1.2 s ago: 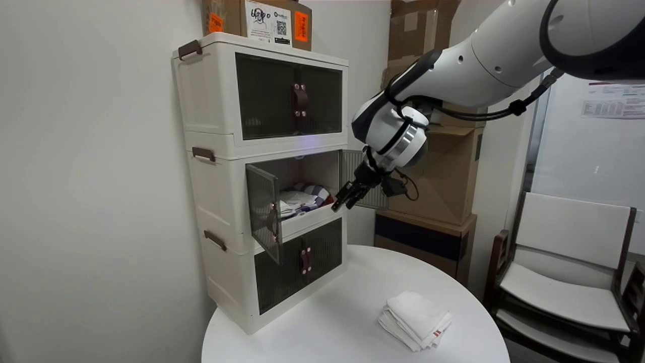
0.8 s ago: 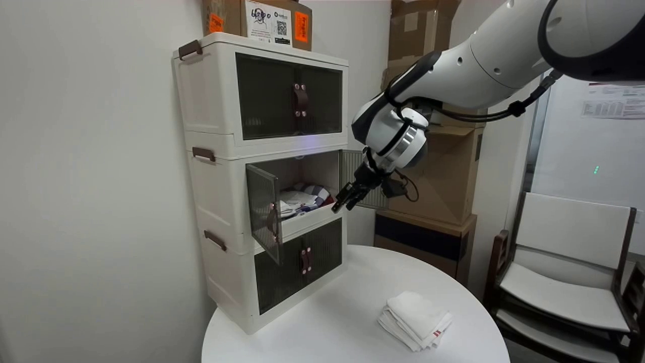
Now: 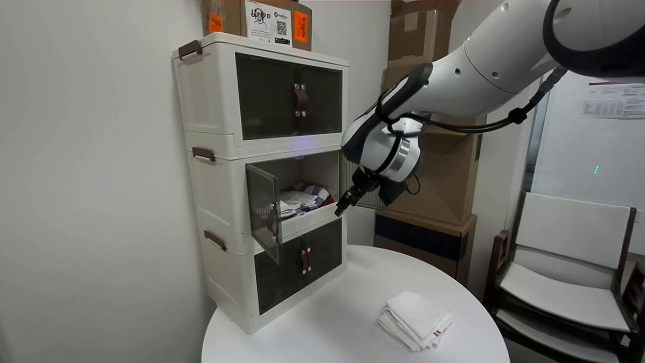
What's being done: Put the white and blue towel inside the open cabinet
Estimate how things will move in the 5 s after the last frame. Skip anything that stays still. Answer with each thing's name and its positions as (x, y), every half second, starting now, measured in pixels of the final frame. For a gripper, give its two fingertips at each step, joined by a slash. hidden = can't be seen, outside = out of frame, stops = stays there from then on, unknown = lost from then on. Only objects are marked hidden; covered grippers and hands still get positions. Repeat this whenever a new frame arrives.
gripper: (351, 204)/(338, 215) (364, 207)/(349, 224) (363, 209)/(348, 226) (368, 212)/(353, 228) (382, 228)/(363, 243) (367, 234)/(340, 246) (366, 221)/(337, 223) (368, 197)/(340, 196) (379, 200)/(355, 205) (393, 188)/(377, 198) (392, 190)/(376, 201)

